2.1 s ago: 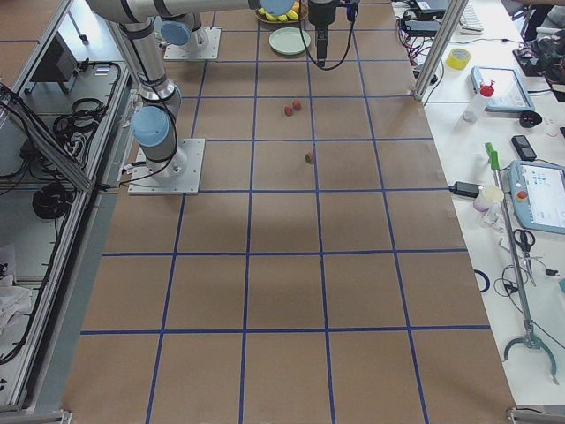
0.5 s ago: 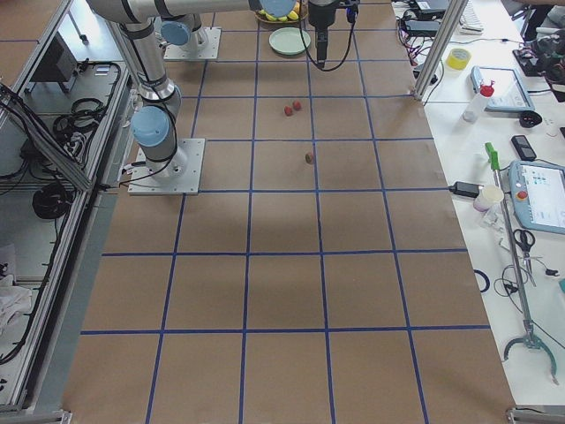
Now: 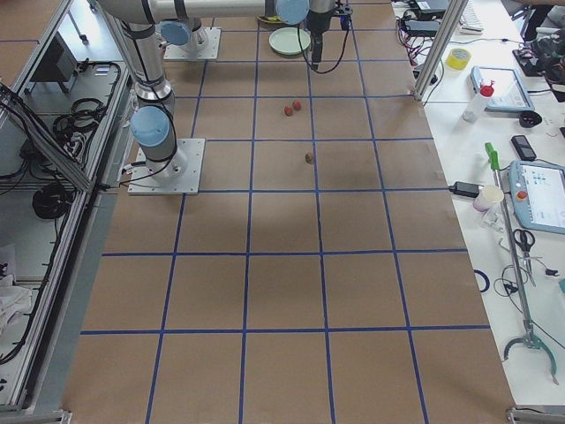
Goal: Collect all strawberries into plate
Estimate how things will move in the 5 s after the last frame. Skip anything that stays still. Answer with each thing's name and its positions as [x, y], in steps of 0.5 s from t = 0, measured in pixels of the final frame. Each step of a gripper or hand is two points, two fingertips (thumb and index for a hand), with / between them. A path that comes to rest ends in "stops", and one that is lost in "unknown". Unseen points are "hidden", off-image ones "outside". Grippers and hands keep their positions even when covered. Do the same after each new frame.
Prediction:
red strawberry: [297, 105] [297, 105] [297, 105] [297, 105] [297, 105] [295, 100] [291, 91] [288, 82] hidden hidden hidden
robot's right gripper: [312, 53]/[313, 70] [300, 75]/[302, 91] [297, 88]/[298, 104] [297, 94]/[298, 108] [294, 101]/[295, 110] [294, 102]/[294, 108] [291, 86]/[291, 92] [285, 77]/[284, 83] [290, 70]/[290, 86] [296, 85]/[298, 101] [290, 100]/[292, 114]

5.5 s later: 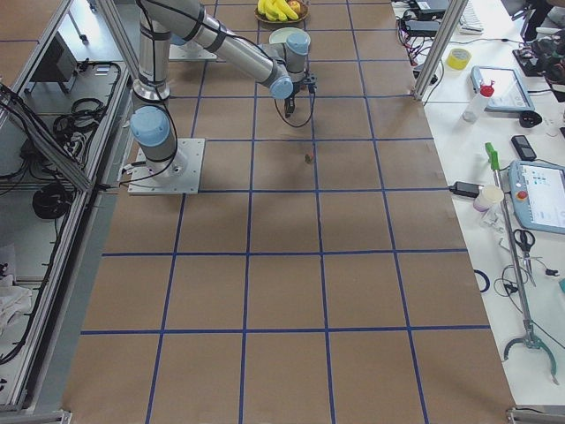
red strawberry: [289, 111] [287, 105] [285, 95] [283, 86] [282, 86] hidden hidden hidden hidden hidden hidden
dark strawberry with green top: [309, 158] [309, 158] [309, 158] [309, 158] [309, 158] [309, 158] [309, 158] [309, 158] [309, 158] [309, 158] [305, 135]
person's hand: outside outside outside outside outside outside outside [479, 19]/[469, 14] [507, 35]/[504, 35] [534, 50]/[538, 55] [531, 51]/[536, 57]
robot's right gripper: [286, 108]/[287, 116] [289, 104]/[290, 111] [283, 85]/[282, 92] [281, 77]/[280, 85] [289, 72]/[289, 89] [311, 98]/[313, 115] [317, 129]/[323, 145] [309, 146]/[316, 161] [304, 152]/[309, 163] [305, 154]/[309, 163] [306, 149]/[309, 155]

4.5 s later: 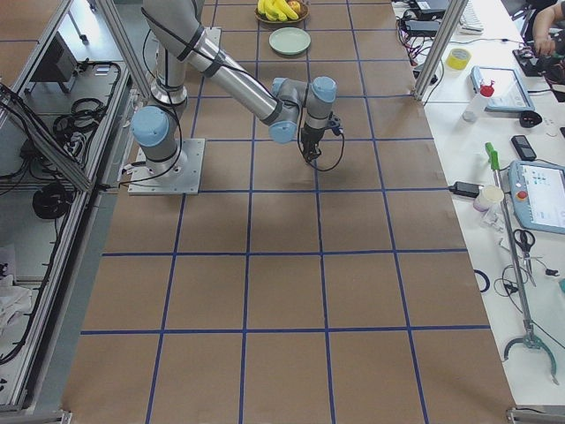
dark strawberry with green top: [309, 158] [305, 134] [301, 111] [296, 103] [292, 94] stops
robot's left gripper: outside outside outside outside outside outside outside/[304, 10] [302, 29]/[300, 40] [296, 50]/[295, 61] [290, 61]/[289, 73] [283, 71]/[283, 83]
robot's right gripper: [305, 154]/[309, 163] [306, 148]/[309, 153] [298, 107]/[298, 113] [288, 87]/[288, 93] [287, 83]/[286, 92] [296, 70]/[295, 85] [310, 57]/[310, 73] [310, 57]/[312, 74] [307, 53]/[309, 69] stops

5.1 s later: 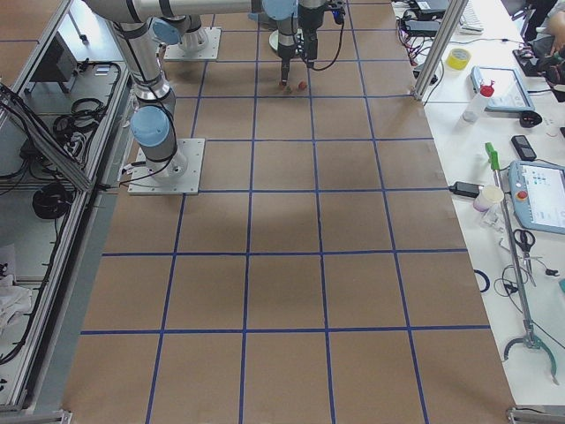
red strawberry: [282, 86] [282, 86] [283, 86] [283, 86] hidden hidden hidden hidden [293, 42] [293, 42] hidden
robot's left gripper: [283, 72]/[283, 84] [283, 77]/[282, 88] [279, 87]/[279, 91] [284, 83]/[284, 87] [297, 59]/[297, 64] [302, 39]/[301, 44] [296, 31]/[295, 35] [292, 30]/[291, 36] [299, 20]/[298, 32] [295, 40]/[297, 53] [291, 67]/[297, 78]

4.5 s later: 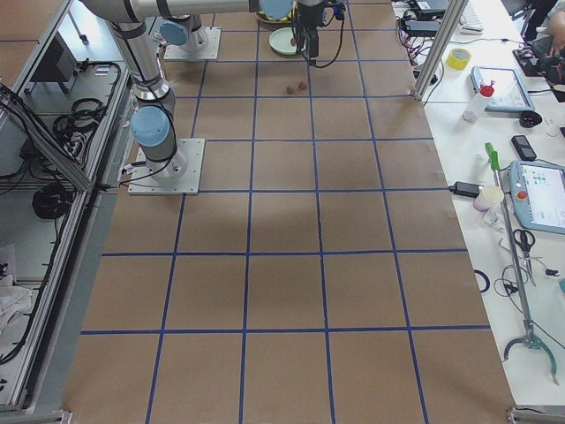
dark strawberry with green top: [290, 90] [290, 90] [290, 90] [290, 90] [294, 83] hidden hidden hidden [284, 47] stops
robot's left gripper: [294, 41]/[296, 54] [291, 68]/[296, 80] [287, 84]/[293, 96] [288, 88]/[292, 96] [287, 88]/[289, 92] [297, 70]/[299, 74] [302, 39]/[303, 44] [294, 34]/[293, 38] [289, 36]/[289, 41] [296, 32]/[296, 43] [305, 46]/[306, 58]

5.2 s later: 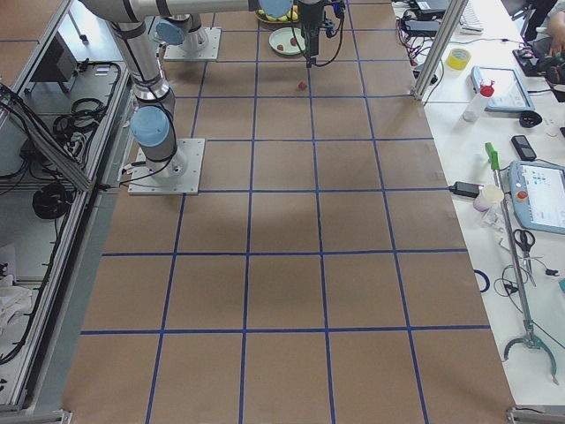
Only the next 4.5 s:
red strawberry: [303, 86] [303, 86] [303, 86] [306, 76] [308, 69] hidden hidden [288, 47] stops
robot's left gripper: [307, 58]/[309, 70] [301, 78]/[306, 90] [298, 82]/[301, 91] [301, 81]/[302, 84] [306, 55]/[306, 59] [298, 28]/[299, 33] [288, 29]/[288, 33] [286, 34]/[287, 40] [296, 18]/[298, 30] outside/[310, 1]

